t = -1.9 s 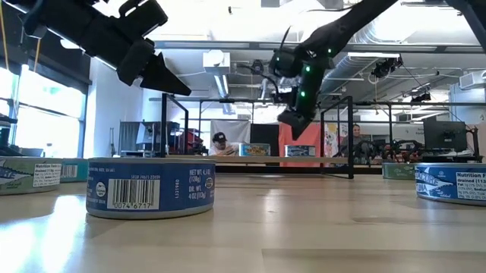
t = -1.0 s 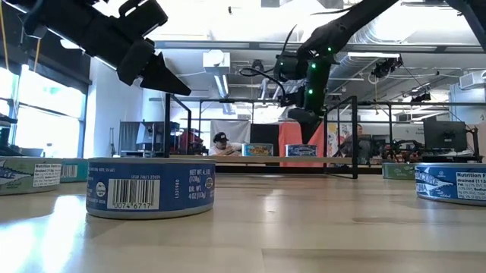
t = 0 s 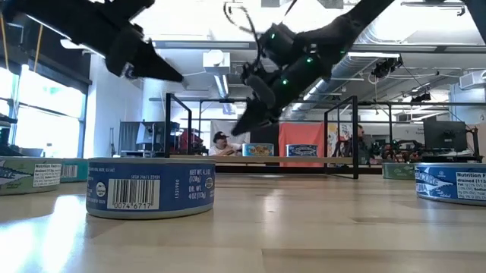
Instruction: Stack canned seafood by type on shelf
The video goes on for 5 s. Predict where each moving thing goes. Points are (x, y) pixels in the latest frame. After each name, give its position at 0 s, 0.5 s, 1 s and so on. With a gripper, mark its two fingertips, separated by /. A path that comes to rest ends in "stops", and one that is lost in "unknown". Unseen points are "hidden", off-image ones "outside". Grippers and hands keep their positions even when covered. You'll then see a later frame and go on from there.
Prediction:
teal tuna can: (70, 170) (70, 170) (86, 171) hidden hidden hidden hidden hidden hidden hidden hidden
robot's left gripper: (182, 78)/(182, 78) (75, 123)/(75, 123) (149, 109)/(149, 109) (78, 160)/(79, 160) (165, 103)/(165, 103) (120, 172)/(120, 172) (145, 127)/(145, 127) (154, 159)/(154, 159) (157, 127)/(157, 127) (163, 166)/(158, 174) (167, 160)/(167, 160)
robot's right gripper: (231, 134)/(231, 134) (211, 101)/(211, 101) (214, 106)/(214, 106) (220, 119)/(220, 119) (221, 123)/(221, 123) (200, 155)/(200, 155) (223, 161)/(223, 161) (212, 167)/(212, 167) (207, 165)/(207, 165) (198, 155)/(198, 155) (210, 93)/(210, 93)

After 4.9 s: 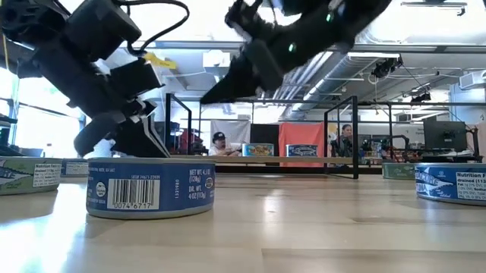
teal tuna can: hidden (176, 152) (183, 145) (204, 136) (202, 138) (195, 136) (192, 73) (199, 48) (210, 77) (220, 105) (224, 117)
robot's left gripper: (165, 166)/(165, 167) (175, 140)/(175, 140) (185, 128)/(185, 128) (189, 87)/(189, 88) (199, 109)/(197, 121) (198, 126)/(197, 131) (194, 72)/(192, 71) (201, 12)/(197, 8) (204, 59)/(203, 58) (228, 87)/(226, 96) (231, 96)/(229, 104)
robot's right gripper: (204, 103)/(204, 103) (226, 136)/(217, 125) (193, 164)/(189, 139) (217, 141)/(217, 134) (213, 141)/(214, 137) (218, 143)/(220, 137) (239, 123)/(243, 123) (207, 37)/(213, 42) (219, 77)/(223, 76) (231, 121)/(234, 118) (230, 121)/(233, 119)

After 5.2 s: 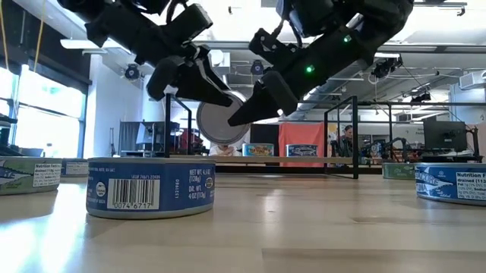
teal tuna can: (224, 118) (210, 113) (248, 104) (263, 131) (264, 142) (264, 147) stops
robot's left gripper: (233, 97)/(230, 103) (219, 96)/(218, 104) (251, 76)/(253, 81) (269, 118)/(271, 129) (269, 129)/(270, 145) (264, 120)/(266, 134) (221, 84)/(225, 90) (154, 87)/(159, 98) (138, 98)/(145, 109) (107, 100)/(116, 108) (63, 147)/(78, 153)
robot's right gripper: (231, 122)/(233, 120) (287, 150)/(293, 138) (338, 98)/(343, 89) (337, 88)/(344, 80) (337, 88)/(344, 80) (337, 88)/(344, 81) (314, 132)/(317, 127) (271, 138)/(273, 138) (259, 141)/(264, 141) (243, 114)/(246, 117) (245, 124)/(248, 126)

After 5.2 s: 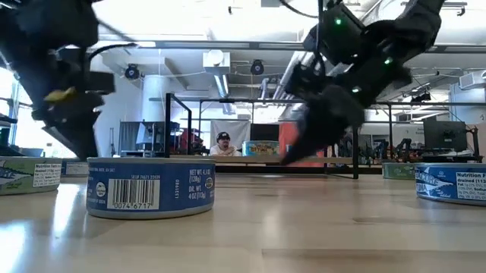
green tuna can: (23, 175) (23, 175) (23, 175) (23, 175) (51, 169) (98, 160) (145, 151) (110, 171) (99, 177) (112, 168) (127, 156)
robot's left gripper: (87, 158)/(97, 161) (162, 115)/(164, 111) (86, 127)/(64, 122) outside (22, 173)/(12, 175) (110, 141)/(110, 141) (155, 131)/(155, 131) (186, 105)/(186, 105) (100, 125)/(92, 123) (107, 168)/(91, 172) (127, 154)/(127, 154)
robot's right gripper: (284, 164)/(282, 165) (307, 129)/(309, 129) (290, 119)/(292, 120) (274, 138)/(276, 136) (261, 126)/(263, 126) (219, 112)/(219, 107) (181, 142)/(174, 120) (194, 158)/(186, 140) (200, 162)/(200, 158) (202, 159)/(203, 156) (200, 143)/(197, 134)

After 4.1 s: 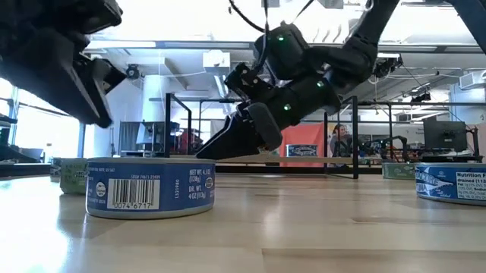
green tuna can: (99, 177) (115, 165) (130, 154) (143, 144) (145, 137) (165, 152) (171, 155) (172, 155) (176, 150) (186, 126) (199, 80)
robot's left gripper: (111, 126)/(100, 124) (108, 169)/(99, 172) (133, 146)/(133, 146) (133, 116)/(133, 116) (147, 100)/(147, 100) (161, 89)/(160, 88) (179, 119)/(182, 121) (178, 133)/(177, 134) (175, 136)/(173, 138) (185, 110)/(182, 111) (194, 64)/(190, 61)
robot's right gripper: (199, 158)/(200, 155) (201, 159)/(203, 156) (201, 148)/(194, 132) (197, 140)/(188, 117) (165, 154)/(162, 138) (188, 151)/(190, 148) (194, 151)/(198, 150) (193, 149)/(197, 148) (206, 151)/(209, 150) (237, 148)/(232, 150) (202, 102)/(202, 109)

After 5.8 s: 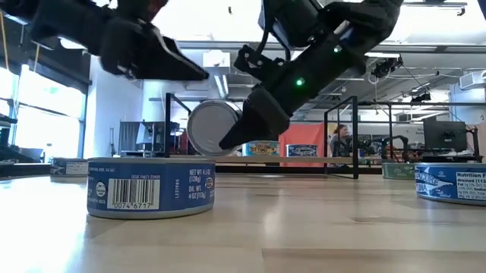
green tuna can: (216, 128) (217, 129) (215, 125) (212, 123) (212, 130) (211, 141) (210, 147) stops
robot's left gripper: (210, 79)/(205, 82) (233, 102)/(230, 115) (225, 124)/(222, 131) (223, 107)/(222, 116) (219, 122)/(219, 132) (218, 128)/(217, 140) (215, 130)/(216, 143) (216, 131)/(216, 139) (214, 125)/(214, 134) (213, 133)/(213, 135) (213, 144)/(213, 144)
robot's right gripper: (223, 143)/(226, 140) (224, 145)/(227, 142) (223, 148)/(226, 145) (318, 158)/(320, 145) (331, 153)/(337, 142) (320, 148)/(326, 137) (319, 147)/(325, 136) (317, 146)/(324, 136) (317, 146)/(324, 136) (317, 146)/(323, 135) (311, 144)/(319, 134)

